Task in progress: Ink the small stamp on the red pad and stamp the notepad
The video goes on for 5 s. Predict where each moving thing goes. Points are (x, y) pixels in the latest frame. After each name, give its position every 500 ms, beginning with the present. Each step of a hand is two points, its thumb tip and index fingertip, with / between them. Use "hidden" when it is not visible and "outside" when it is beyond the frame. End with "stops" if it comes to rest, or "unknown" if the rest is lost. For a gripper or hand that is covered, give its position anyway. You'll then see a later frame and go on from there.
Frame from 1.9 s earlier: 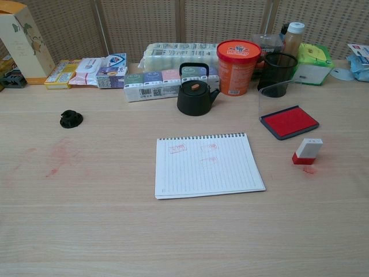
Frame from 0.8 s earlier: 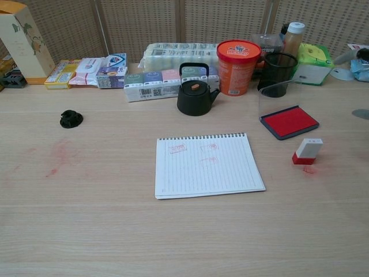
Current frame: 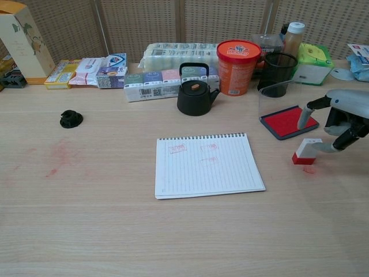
small red and white stamp: (307, 152) (307, 152) (307, 152) (307, 152) (307, 152) (307, 152) (305, 153) (296, 143) (267, 120) (279, 107) (296, 107)
grey robot hand: (312, 145)/(300, 128) (312, 150)/(300, 133) (315, 154)/(307, 139) (311, 150)/(307, 139) (311, 150)/(306, 140) (309, 150)/(307, 141) (308, 150)/(304, 142) (300, 141)/(296, 131) (271, 117)/(266, 107) (282, 105)/(277, 96) (298, 103)/(294, 95)

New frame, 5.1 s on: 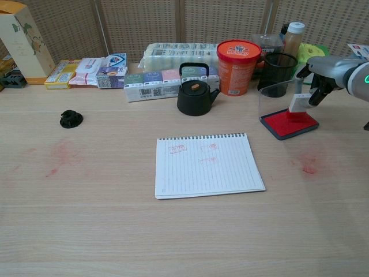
small red and white stamp: (299, 108) (292, 110) (292, 112) (287, 108) (268, 100) (230, 114) (190, 142) (173, 160) (176, 169) (179, 173) (182, 170)
grey robot hand: (300, 103)/(298, 95) (293, 104)/(293, 98) (293, 109)/(291, 102) (290, 104)/(287, 97) (272, 96)/(268, 87) (234, 110)/(229, 100) (192, 139)/(187, 128) (175, 158)/(170, 147) (176, 167)/(171, 157) (180, 173)/(175, 161) (183, 170)/(178, 158)

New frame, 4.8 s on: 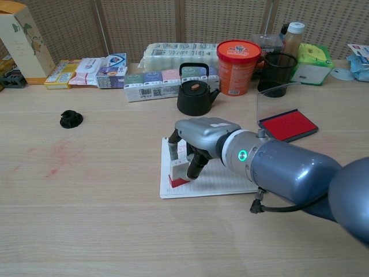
small red and white stamp: (179, 173) (186, 166) (199, 162) (210, 160) (213, 170) (213, 170) (217, 144) (235, 148) (246, 155) (248, 162) (247, 166)
grey robot hand: (180, 173)/(175, 161) (187, 165)/(182, 152) (200, 161)/(195, 149) (212, 159)/(206, 147) (216, 170)/(210, 158) (216, 170)/(210, 158) (219, 142)/(214, 130) (238, 146)/(233, 134) (250, 153)/(243, 141) (251, 160)/(246, 148) (250, 166)/(245, 153)

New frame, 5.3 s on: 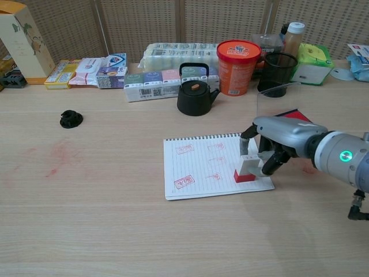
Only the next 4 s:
small red and white stamp: (247, 168) (247, 170) (248, 171) (259, 99) (311, 117) (330, 135) (323, 144) stops
grey robot hand: (250, 170)/(244, 156) (250, 171)/(245, 158) (251, 172)/(246, 160) (264, 97)/(259, 84) (317, 116)/(312, 104) (337, 134)/(331, 122) (333, 143)/(323, 130) (333, 134)/(323, 120) (368, 101)/(361, 81)

